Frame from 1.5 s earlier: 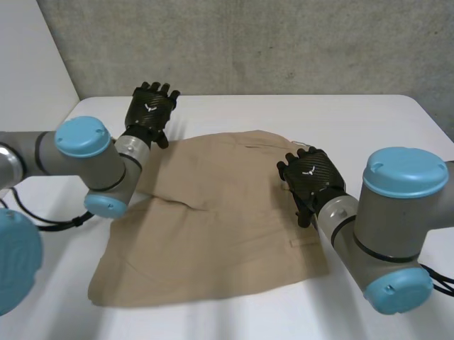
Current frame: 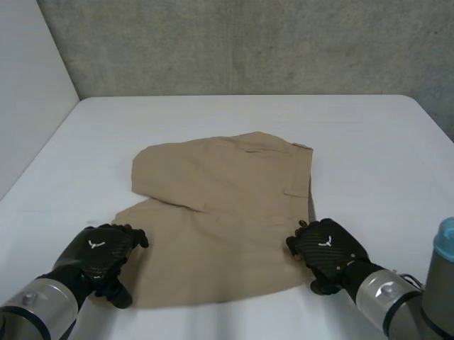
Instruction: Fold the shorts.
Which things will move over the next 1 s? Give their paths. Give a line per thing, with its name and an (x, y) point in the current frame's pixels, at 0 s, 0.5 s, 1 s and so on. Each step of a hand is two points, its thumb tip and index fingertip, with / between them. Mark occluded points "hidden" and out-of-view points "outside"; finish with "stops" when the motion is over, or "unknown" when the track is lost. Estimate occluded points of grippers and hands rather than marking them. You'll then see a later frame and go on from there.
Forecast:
left black robot hand: (127, 303)/(145, 245) (131, 310)/(150, 253) (140, 323)/(156, 274)
right black robot hand: (314, 286)/(295, 255) (319, 250)/(309, 230) (318, 242)/(311, 226)

